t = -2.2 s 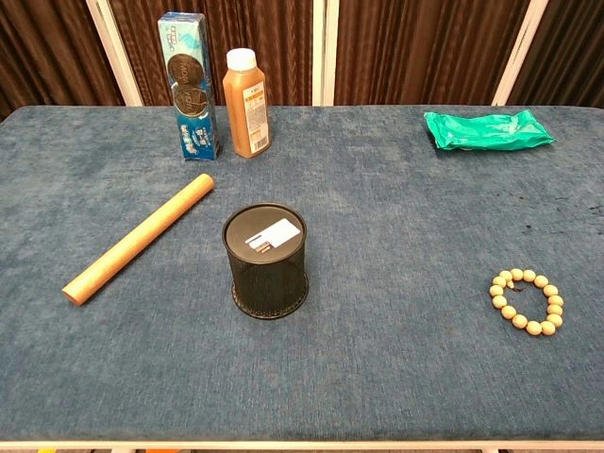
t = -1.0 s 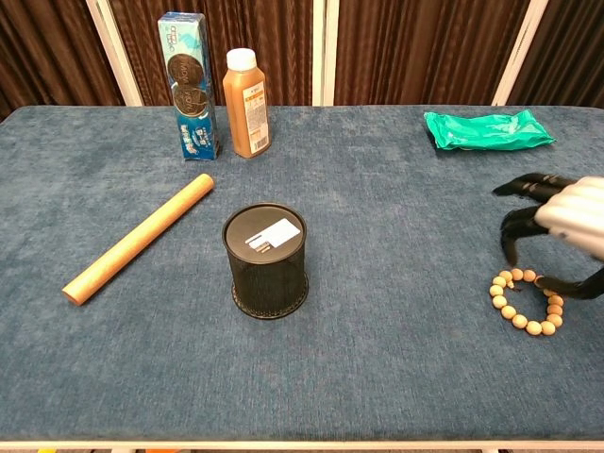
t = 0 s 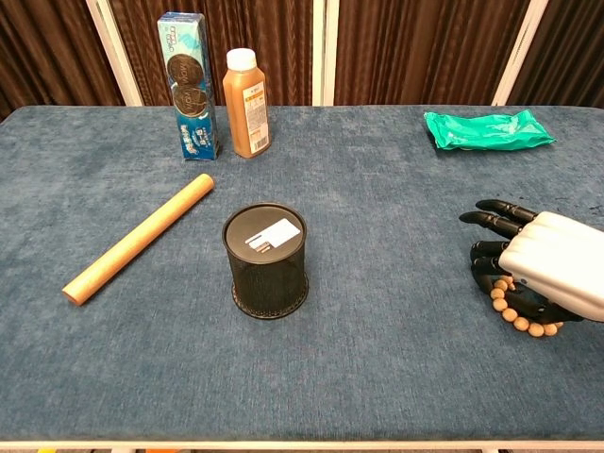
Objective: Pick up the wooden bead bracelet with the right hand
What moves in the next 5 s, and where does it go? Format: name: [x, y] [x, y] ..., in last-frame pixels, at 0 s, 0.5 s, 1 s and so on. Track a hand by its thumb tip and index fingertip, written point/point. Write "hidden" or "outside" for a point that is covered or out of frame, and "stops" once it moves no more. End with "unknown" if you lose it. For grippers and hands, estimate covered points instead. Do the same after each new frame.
wooden bead bracelet: [528, 304] [516, 256] [550, 217] [572, 226] [555, 204] [536, 153] [511, 115] [492, 112] [487, 115] [493, 114] [501, 111]
right robot hand: [506, 295]/[491, 293] [521, 237]/[509, 226] [558, 196]/[543, 187] [596, 204]/[590, 206] [579, 177]/[573, 182] [566, 123]/[549, 134] [572, 49]/[512, 81] [545, 48]/[475, 77] [520, 77]/[464, 89] [525, 84]/[475, 89] [533, 87]/[491, 89]

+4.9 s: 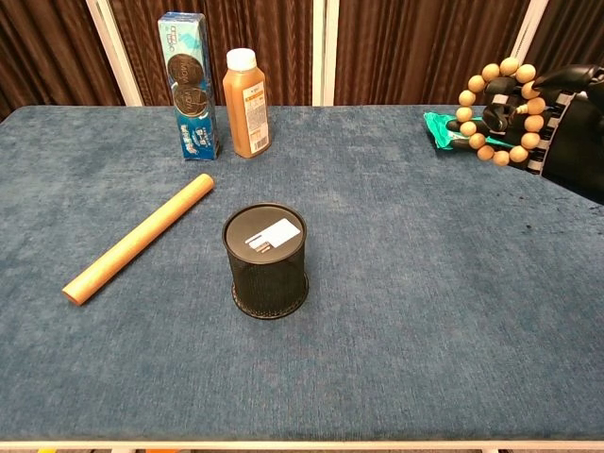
wooden bead bracelet: [501, 111] [502, 111] [492, 120] [485, 139] [486, 142] [487, 139] [486, 139] [485, 132] [504, 129] [498, 132] [496, 130]
right robot hand: [533, 86]/[490, 89] [530, 92]/[494, 90] [530, 101]/[469, 95] [532, 76]/[466, 120] [523, 90]/[488, 131] [521, 114]/[496, 131] [533, 113]/[488, 121] [531, 75]/[494, 112] [528, 84]/[519, 113] [523, 91]/[513, 119] [520, 96]/[508, 116]

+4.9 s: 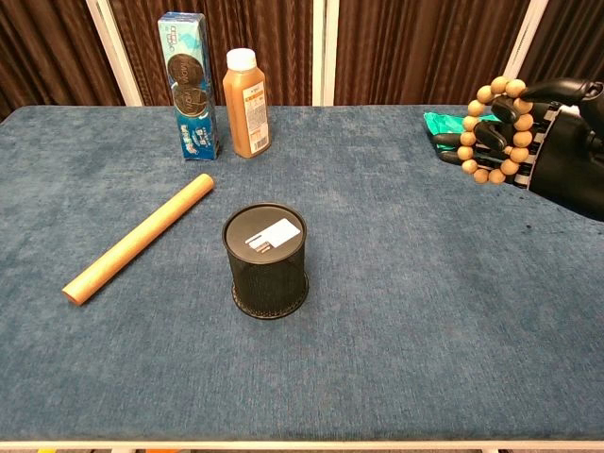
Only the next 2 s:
wooden bead bracelet: [495, 130] [497, 127] [488, 124] [488, 119] [443, 157]
right robot hand: [520, 93]/[512, 119] [520, 105]/[494, 105] [515, 121]/[460, 100] [525, 94]/[449, 88] [476, 148]/[429, 134]

